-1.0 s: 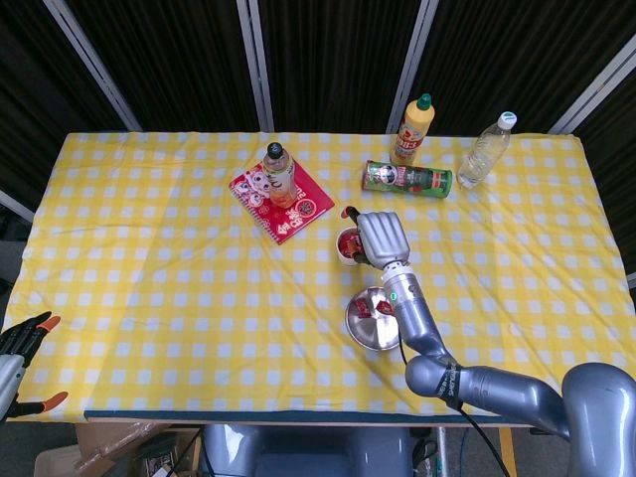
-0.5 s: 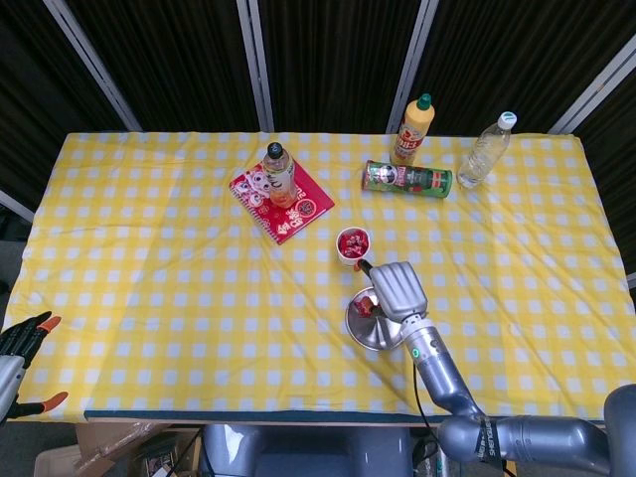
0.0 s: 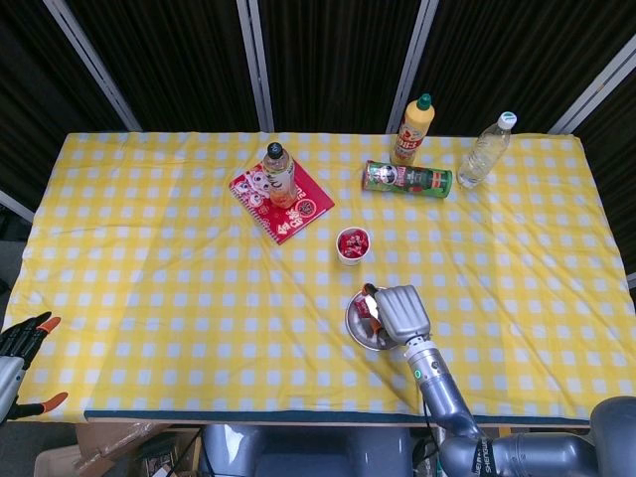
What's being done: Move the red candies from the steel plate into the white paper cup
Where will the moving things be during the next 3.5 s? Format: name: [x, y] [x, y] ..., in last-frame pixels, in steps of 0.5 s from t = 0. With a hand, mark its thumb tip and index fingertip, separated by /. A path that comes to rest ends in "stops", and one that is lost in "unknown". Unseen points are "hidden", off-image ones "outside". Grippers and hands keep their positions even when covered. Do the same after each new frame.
red wrapped candy: hidden [385, 308] [385, 308] [381, 305] [371, 283] [361, 252] [354, 242] [352, 240]
right robot hand: [373, 320]/[364, 293] [381, 318]/[375, 296] [383, 313]/[382, 301] [380, 309]/[379, 300] [369, 288]/[368, 277] [359, 258]/[358, 245] [353, 250]/[351, 233] [352, 243]/[347, 216]

